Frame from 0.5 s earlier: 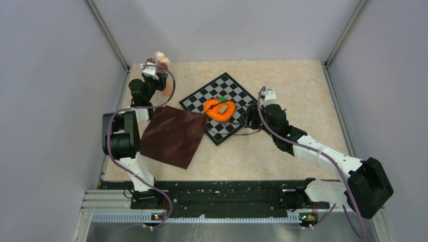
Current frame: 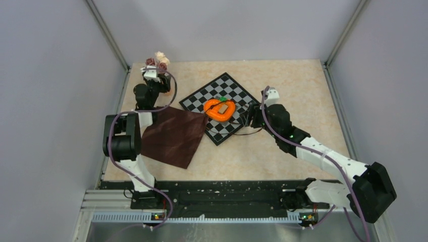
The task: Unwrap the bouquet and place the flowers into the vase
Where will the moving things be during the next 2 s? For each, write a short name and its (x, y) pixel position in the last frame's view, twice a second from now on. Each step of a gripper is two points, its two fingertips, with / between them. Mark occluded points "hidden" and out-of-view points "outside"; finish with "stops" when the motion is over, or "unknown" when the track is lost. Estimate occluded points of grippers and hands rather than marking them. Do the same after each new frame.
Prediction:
robot's left gripper: (160, 74)/(170, 75) (160, 86)/(173, 85) (151, 97)/(165, 89) (129, 102)/(146, 92) (123, 110)/(144, 102)
robot's right gripper: (241, 114)/(251, 112) (240, 112)/(255, 110) (253, 110)/(269, 110) (271, 104)/(289, 104) (281, 98)/(301, 97)

